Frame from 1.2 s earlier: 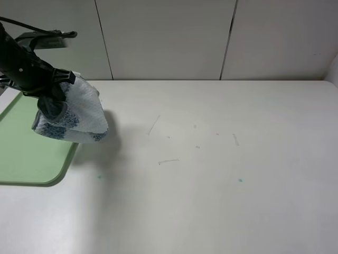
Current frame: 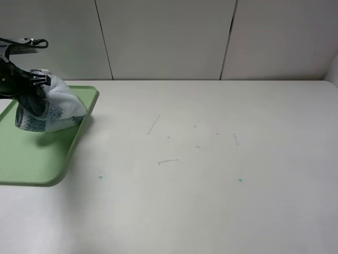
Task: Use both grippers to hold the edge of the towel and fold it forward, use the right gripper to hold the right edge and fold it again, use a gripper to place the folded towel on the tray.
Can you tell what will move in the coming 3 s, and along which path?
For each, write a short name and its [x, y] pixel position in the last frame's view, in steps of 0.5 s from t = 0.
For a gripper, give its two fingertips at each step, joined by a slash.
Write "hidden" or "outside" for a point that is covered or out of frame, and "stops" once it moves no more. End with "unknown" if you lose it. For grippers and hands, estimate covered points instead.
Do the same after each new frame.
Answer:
folded blue and white towel: [50, 104] [43, 112] stops
left gripper: [45, 98]/[40, 110] [50, 96]/[22, 111] [40, 94]/[8, 107] [18, 93]/[0, 103] outside outside outside

